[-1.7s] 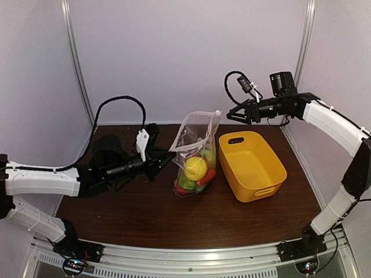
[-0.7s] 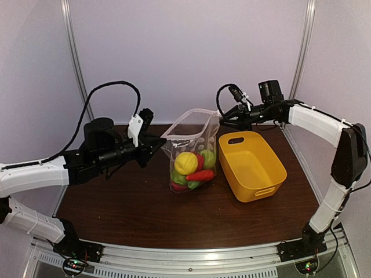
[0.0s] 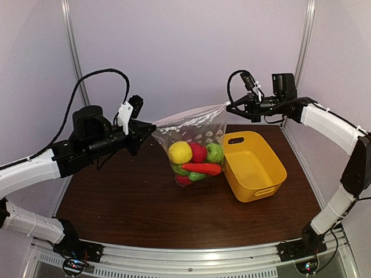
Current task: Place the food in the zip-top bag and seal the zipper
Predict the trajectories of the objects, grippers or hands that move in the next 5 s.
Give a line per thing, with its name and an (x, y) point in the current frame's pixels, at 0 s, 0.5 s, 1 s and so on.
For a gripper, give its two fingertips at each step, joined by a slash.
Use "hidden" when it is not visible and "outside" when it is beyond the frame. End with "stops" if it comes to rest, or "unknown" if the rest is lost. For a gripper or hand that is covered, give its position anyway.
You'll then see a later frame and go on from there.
clear zip-top bag of toy food: (193, 145) (189, 152) (187, 155) (187, 155) (186, 154) (182, 154) (180, 157) (181, 166) (182, 170) stops
robot's left gripper: (154, 127)/(154, 127) (157, 131)/(157, 131) (156, 130)/(156, 130) (155, 130)/(155, 130) (155, 130)/(155, 130) (152, 128)/(154, 129) (164, 88)/(173, 95) (188, 113)/(194, 119) (195, 121)/(199, 125) (198, 123)/(199, 125) (199, 124)/(200, 125)
robot's right gripper: (227, 109)/(227, 109) (222, 121)/(222, 117) (235, 136)/(233, 128) (229, 140)/(227, 133) (222, 133)/(221, 128) (222, 131)/(222, 130) (206, 124)/(206, 124) (200, 129)/(200, 129) (199, 132)/(199, 132) (200, 133)/(200, 133) (201, 134)/(201, 134)

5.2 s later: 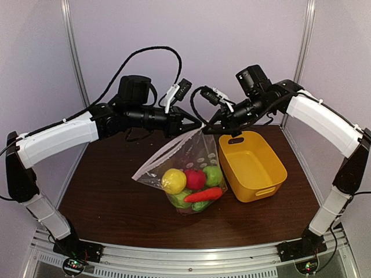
clear zip-top bag of toy food: (185, 171) (195, 163) (201, 158) (203, 156) (203, 155) (203, 154) (203, 153) (195, 143) (185, 148) (185, 177) (186, 190)
robot's left gripper: (200, 124)/(201, 125) (197, 127)/(198, 127) (187, 133)/(188, 134) (175, 139)/(176, 141) (168, 142)/(169, 143) (161, 149)/(168, 157) (163, 139)/(169, 144) (163, 131)/(164, 131) (157, 135)/(157, 136) (152, 175)/(155, 181) (132, 140)/(144, 153)
robot's right gripper: (205, 132)/(205, 132) (220, 123)/(220, 122) (228, 122)/(228, 121) (231, 120)/(231, 120) (232, 120)/(232, 120) (233, 119)/(233, 119) (233, 119)/(233, 119) (222, 110)/(222, 110) (220, 123)/(220, 123) (225, 189)/(223, 182) (244, 164)/(244, 145)

